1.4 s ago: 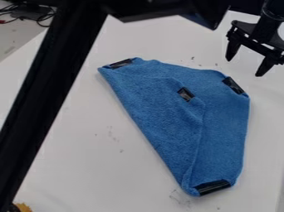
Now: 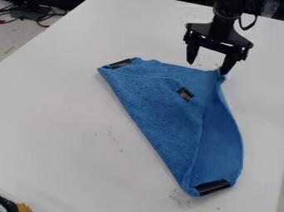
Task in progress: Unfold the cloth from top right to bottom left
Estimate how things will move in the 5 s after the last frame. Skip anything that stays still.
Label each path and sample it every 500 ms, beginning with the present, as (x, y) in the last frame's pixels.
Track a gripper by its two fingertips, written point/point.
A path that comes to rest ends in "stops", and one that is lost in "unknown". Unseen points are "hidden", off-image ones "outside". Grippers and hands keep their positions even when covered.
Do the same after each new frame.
blue cloth: (182, 118) (183, 118) (184, 118) (184, 118) (184, 118) (184, 118) (184, 117) (184, 117) (179, 121) (173, 125) (165, 130)
black robot gripper: (190, 63)/(222, 74) (181, 74)/(213, 84) (172, 85)/(203, 95) (174, 87)/(202, 96) (177, 90)/(201, 98) (181, 95)/(195, 98) (181, 94)/(186, 93) (174, 82)/(179, 79) (145, 96)/(150, 94) (111, 118)/(115, 115) (85, 139)/(90, 137)

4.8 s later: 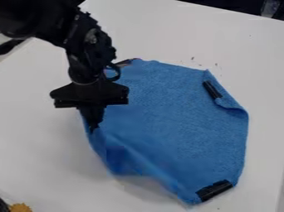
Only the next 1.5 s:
blue cloth: (169, 127) (159, 134) (152, 138) (150, 139)
black robot gripper: (91, 131)/(95, 128) (77, 150)/(82, 149) (57, 162)/(73, 160) (26, 163)/(64, 158)

